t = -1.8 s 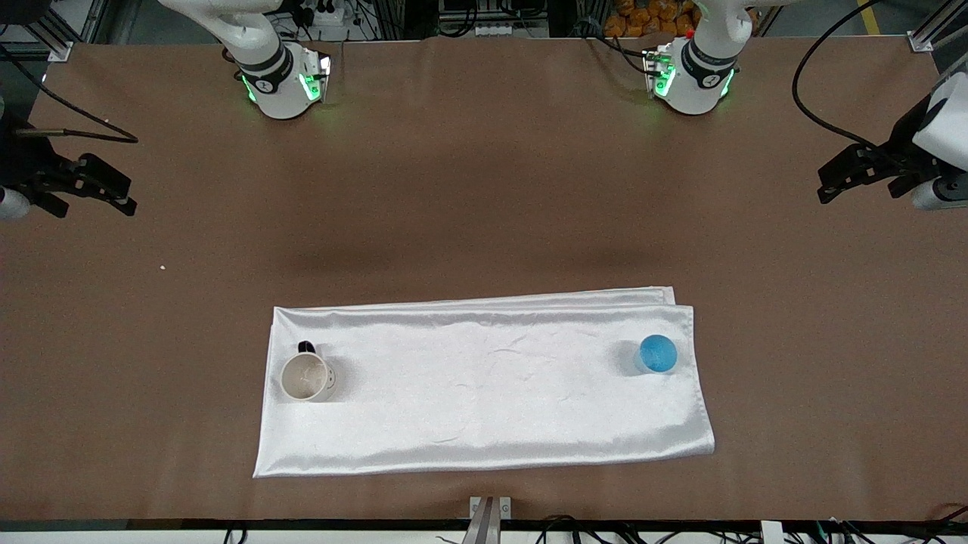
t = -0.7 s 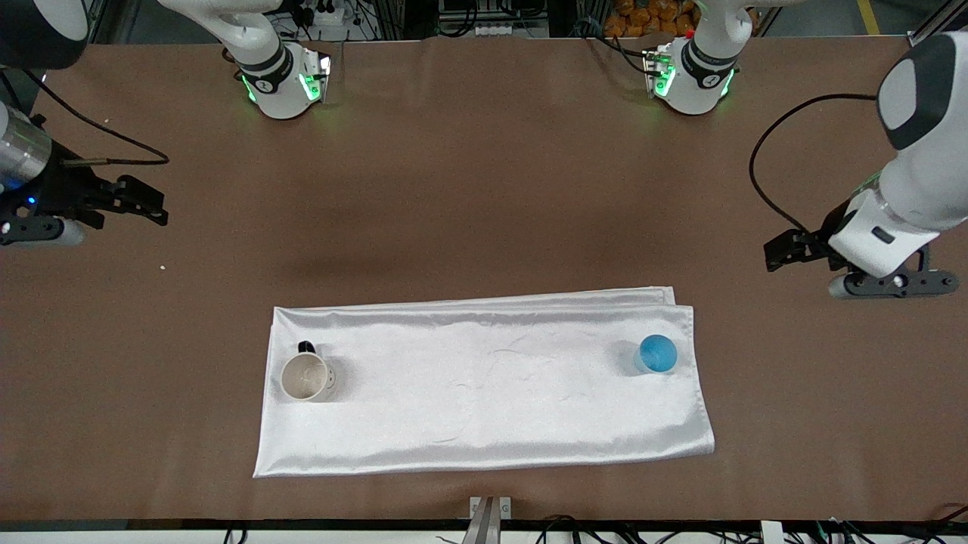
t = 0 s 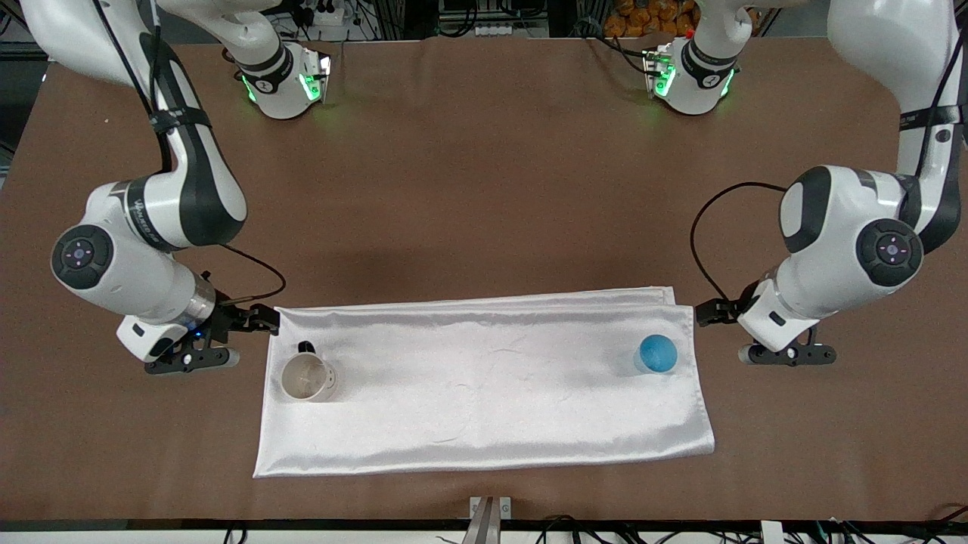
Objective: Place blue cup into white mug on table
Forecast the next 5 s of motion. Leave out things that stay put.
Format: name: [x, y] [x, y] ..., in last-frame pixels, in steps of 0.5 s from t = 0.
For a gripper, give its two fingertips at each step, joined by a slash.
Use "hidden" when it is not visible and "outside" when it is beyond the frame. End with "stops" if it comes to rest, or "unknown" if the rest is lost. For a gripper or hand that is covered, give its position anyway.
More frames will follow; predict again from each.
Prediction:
white mug: [307, 376] [307, 376] [307, 376] [307, 376] [306, 380] [306, 384] [331, 373] [374, 331] [411, 279] [439, 240] [445, 237]
blue cup: [656, 355] [656, 355] [656, 355] [656, 355] [660, 355] [663, 355] [670, 357] [664, 347] [675, 334] [698, 326] [704, 326]
robot's left gripper: [702, 323]/[750, 323] [672, 347]/[715, 347] [666, 352]/[709, 351] [661, 353]/[699, 352] [670, 353]/[681, 353] [677, 356]/[678, 356] [684, 362]/[686, 362] [683, 351]/[685, 351] [676, 332]/[678, 332] [724, 331]/[726, 331] [721, 330]/[724, 330]
robot's right gripper: [227, 337]/[274, 330] [249, 353]/[292, 341] [281, 358]/[322, 345] [287, 367]/[325, 355] [304, 364]/[314, 361] [306, 365]/[309, 363] [324, 353]/[327, 352] [376, 308]/[379, 307] [415, 254]/[418, 254] [445, 216]/[448, 216] [450, 217]/[453, 217]

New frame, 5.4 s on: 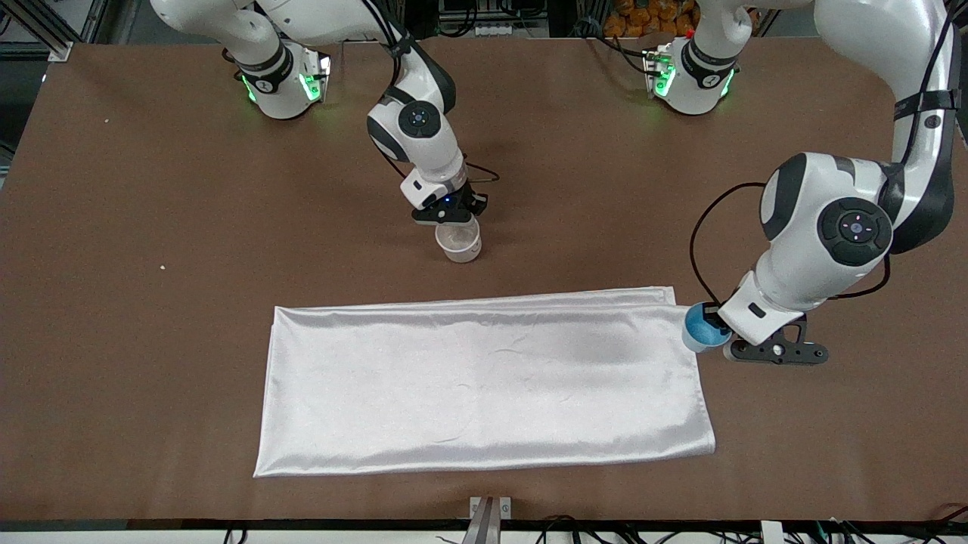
blue cup: [705, 326] [697, 326] [661, 317] [574, 279] [493, 242] [457, 230] stops
robot's left gripper: [723, 331]/[725, 331] [716, 330]/[719, 330] [681, 322]/[683, 322] [594, 283]/[596, 283] [508, 233]/[510, 233] [465, 222]/[467, 222] [463, 223]/[464, 222] [458, 225]/[472, 223] [448, 244]/[492, 237] [558, 277]/[611, 267] [673, 283]/[730, 272]
robot's right gripper: [465, 218]/[468, 218] [454, 222]/[472, 226] [440, 207]/[477, 216] [393, 231]/[436, 238] [288, 288]/[332, 289] [242, 308]/[285, 308] [240, 286]/[284, 286] [231, 254]/[274, 253] [229, 248]/[272, 246] [216, 247]/[260, 244] [189, 232]/[237, 229]

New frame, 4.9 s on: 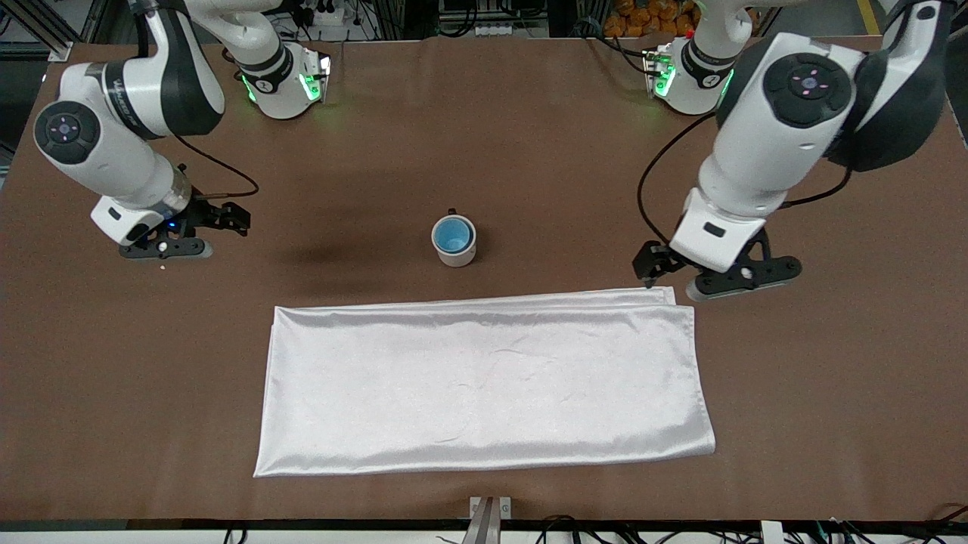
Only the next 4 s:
robot's left gripper: [648, 284]/[703, 273] [738, 281]/[797, 270] [773, 274]/[836, 267] [799, 268]/[864, 264] [808, 261]/[875, 259] [801, 247]/[866, 246] [797, 243]/[860, 242] [798, 236]/[861, 235] [797, 230]/[861, 229]
robot's right gripper: [195, 234]/[243, 231] [160, 209]/[215, 205] [134, 199]/[193, 195] [131, 209]/[190, 205] [134, 200]/[192, 196] [137, 199]/[195, 196] [134, 204]/[192, 200] [112, 211]/[174, 208] [100, 211]/[162, 209]

